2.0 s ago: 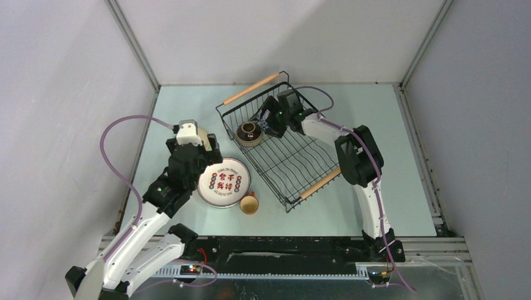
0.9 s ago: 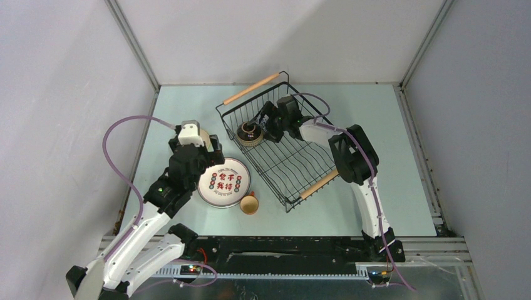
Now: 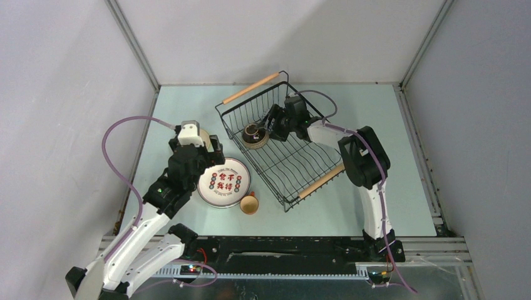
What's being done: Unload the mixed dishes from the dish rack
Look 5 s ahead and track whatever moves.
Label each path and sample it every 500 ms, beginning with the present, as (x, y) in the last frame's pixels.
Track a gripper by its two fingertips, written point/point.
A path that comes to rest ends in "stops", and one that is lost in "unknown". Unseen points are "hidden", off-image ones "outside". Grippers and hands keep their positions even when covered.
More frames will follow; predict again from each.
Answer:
brown bowl with tan interior: (255, 136) (267, 142) (265, 139) (263, 137) (258, 131) (251, 131) (245, 132) (238, 131) (223, 121) (223, 132) (230, 141)
robot's left gripper: (195, 146)/(220, 144) (196, 148)/(221, 145) (202, 153)/(226, 149) (203, 144)/(226, 137) (205, 135)/(227, 126) (218, 138)/(237, 128) (233, 137)/(241, 132) (231, 136)/(231, 136) (214, 122)/(214, 122) (213, 132)/(213, 132) (222, 137)/(223, 137)
robot's right gripper: (257, 128)/(268, 135) (265, 133)/(278, 134) (267, 140)/(280, 129) (267, 148)/(274, 131) (255, 144)/(259, 131) (246, 144)/(247, 136) (244, 147)/(244, 140) (242, 149)/(240, 143) (245, 144)/(253, 130) (252, 142)/(271, 121) (246, 126)/(274, 108)

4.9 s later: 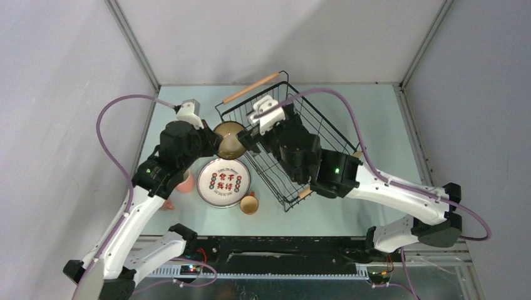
brown bowl with tan interior: (230, 140) (236, 146) (237, 147) (264, 132) (361, 126) (401, 153) (392, 170) (387, 172) stops
robot's left gripper: (220, 137)/(221, 137) (227, 140)/(228, 140) (228, 140)/(228, 140) (207, 136)/(229, 135) (187, 145)/(212, 142) (180, 152)/(206, 148) (181, 154)/(207, 149) (178, 152)/(203, 147) stops
robot's right gripper: (247, 128)/(275, 109) (248, 133)/(268, 123) (254, 136)/(254, 136) (271, 130)/(272, 130) (363, 120)/(363, 120) (416, 162)/(416, 162) (399, 185)/(399, 186) (392, 179)/(397, 189) (396, 158)/(411, 179) (365, 116)/(393, 124) (305, 117)/(328, 102)

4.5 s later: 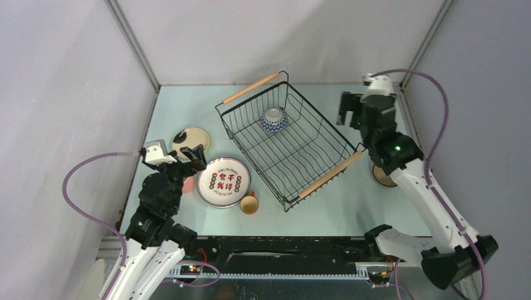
robot's left gripper: (176, 150)/(200, 144) (176, 150)/(200, 144) (178, 151)/(202, 144) (180, 151)/(204, 145) (180, 151)/(205, 145) (181, 151)/(205, 145) (181, 151)/(206, 146) (182, 151)/(206, 146) (181, 151)/(206, 146) (183, 151)/(207, 146) (196, 148)/(219, 146)
robot's right gripper: (343, 108)/(373, 109) (295, 122)/(313, 104) (278, 130)/(288, 109) (273, 137)/(279, 117) (270, 134)/(276, 115) (268, 133)/(274, 114) (269, 130)/(275, 111) (270, 129)/(275, 113) (269, 128)/(274, 114) (266, 121)/(275, 107) (273, 119)/(287, 110)

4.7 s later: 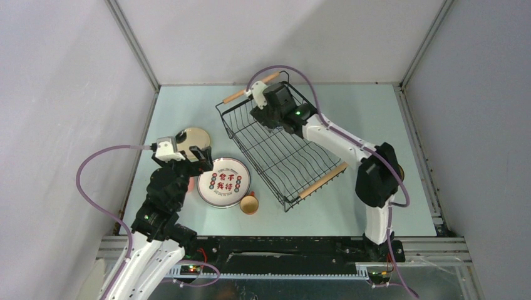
blue patterned bowl with red interior: hidden hidden (274, 114) (264, 116) (252, 123) (244, 128) (247, 135) (253, 141) (252, 139) (288, 121) (350, 128)
robot's left gripper: (185, 151)/(209, 146) (202, 143)/(225, 142) (220, 135)/(240, 134) (234, 127)/(249, 126) (242, 124)/(245, 124) (239, 126)/(239, 126) (231, 134)/(231, 134) (237, 135)/(237, 135) (235, 134)/(237, 134) (197, 133)/(224, 132) (173, 147)/(202, 143)
robot's right gripper: (267, 121)/(278, 108) (275, 120)/(290, 113) (279, 112)/(292, 111) (270, 112)/(277, 113) (258, 121)/(262, 121) (259, 127)/(265, 126) (267, 132)/(287, 127) (261, 135)/(278, 129) (267, 133)/(267, 133) (291, 123)/(292, 123) (362, 120)/(362, 120)

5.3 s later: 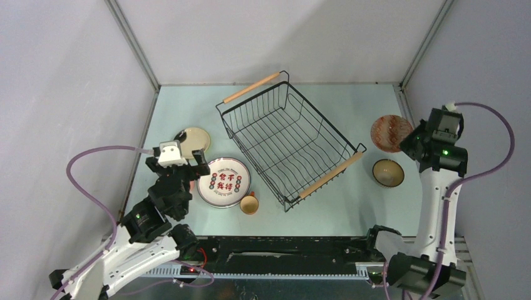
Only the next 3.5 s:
blue patterned bowl with red interior: (391, 133) (394, 161) (390, 168) stops
robot's left gripper: (173, 153)/(201, 149) (172, 152)/(200, 148) (171, 151)/(199, 146) (170, 151)/(199, 146) (153, 154)/(182, 147) (119, 172)/(145, 162) (133, 178)/(158, 166) unknown
robot's right gripper: (402, 145)/(402, 146) (398, 179)/(398, 179) (396, 175)/(400, 181) (395, 169)/(408, 188) (401, 148)/(425, 167) (418, 162)/(450, 178) (407, 176)/(439, 186) unknown

